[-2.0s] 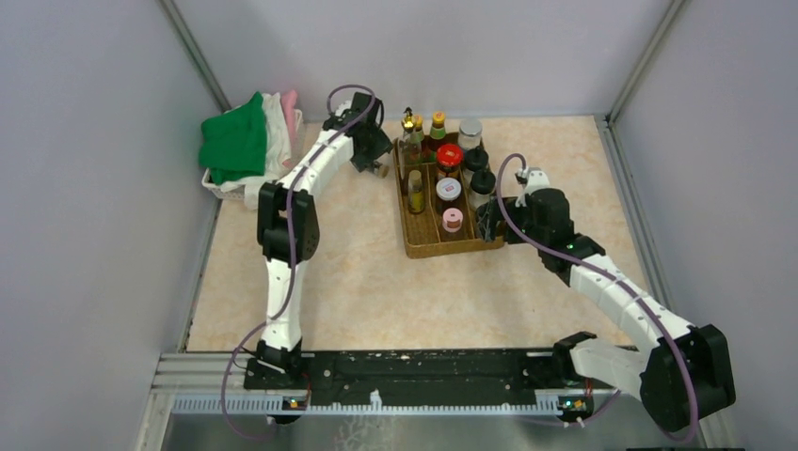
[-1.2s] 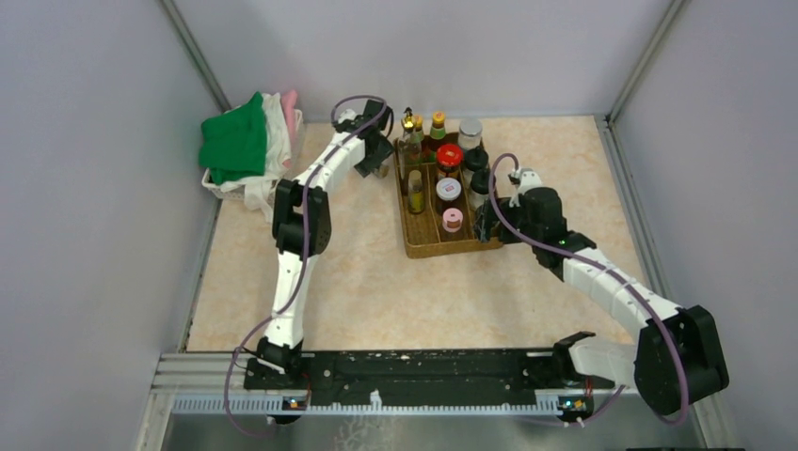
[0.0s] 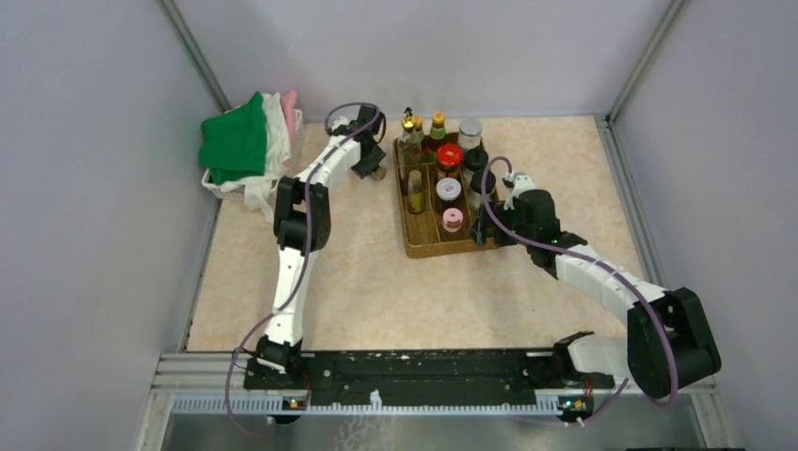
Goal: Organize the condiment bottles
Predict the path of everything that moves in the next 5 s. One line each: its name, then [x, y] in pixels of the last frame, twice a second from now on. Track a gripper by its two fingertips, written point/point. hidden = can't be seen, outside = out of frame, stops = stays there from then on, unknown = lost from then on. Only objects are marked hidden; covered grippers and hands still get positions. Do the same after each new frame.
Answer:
small black-capped spice jar: [375, 171] [375, 172] [370, 193] [377, 209] [390, 202] [403, 195] [421, 193] [428, 196] [431, 192] [431, 195] [431, 203]
robot's left gripper: [364, 174]/[375, 164] [365, 173]/[373, 165] [359, 193]/[369, 186] [365, 223]/[377, 219] [363, 218]/[376, 217] [390, 209]/[401, 215] [421, 198]/[431, 204] [425, 201]/[435, 206] stops

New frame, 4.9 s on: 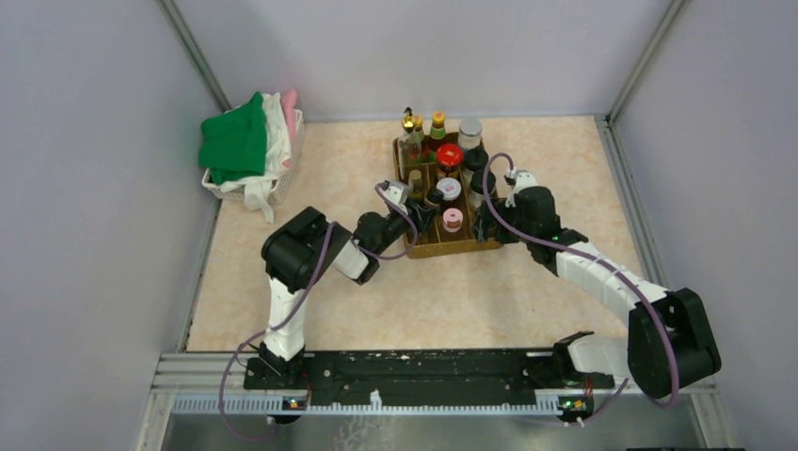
small black-capped spice jar: [431, 202] [427, 210] [423, 219] [423, 223] [424, 226] [424, 227] [424, 227] [424, 227] [420, 226] [416, 226] [411, 225]
robot's left gripper: [428, 201]/[440, 208] [427, 202]/[440, 209] [422, 210]/[434, 217] [418, 217]/[430, 224] [419, 208]/[433, 217] [386, 187]/[406, 191] [352, 207]/[370, 204] [368, 183]/[384, 179] [383, 182]/[394, 179] [383, 181]/[394, 178] [382, 205]/[392, 202]
robot's right gripper: [473, 227]/[502, 225] [471, 225]/[500, 223] [470, 226]/[499, 224] [468, 227]/[498, 225] [469, 229]/[500, 226] [492, 212]/[527, 213] [539, 209]/[543, 211] [522, 186]/[526, 187] [496, 200]/[500, 201] [494, 203]/[499, 204] [496, 192]/[503, 194]

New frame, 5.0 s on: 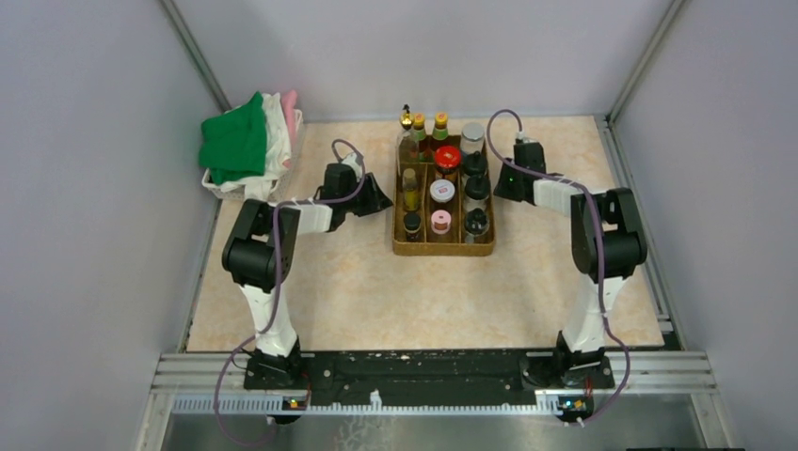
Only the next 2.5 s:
robot's left gripper: [382, 205]/[392, 203] [384, 206]/[393, 204] [374, 204]/[387, 202] [349, 184]/[366, 187] [335, 203]/[365, 211] [334, 205]/[365, 213]
robot's right gripper: [496, 192]/[503, 193] [492, 192]/[498, 193] [503, 193]/[518, 197] [508, 185]/[529, 187] [506, 210]/[541, 210] [508, 210]/[543, 210]

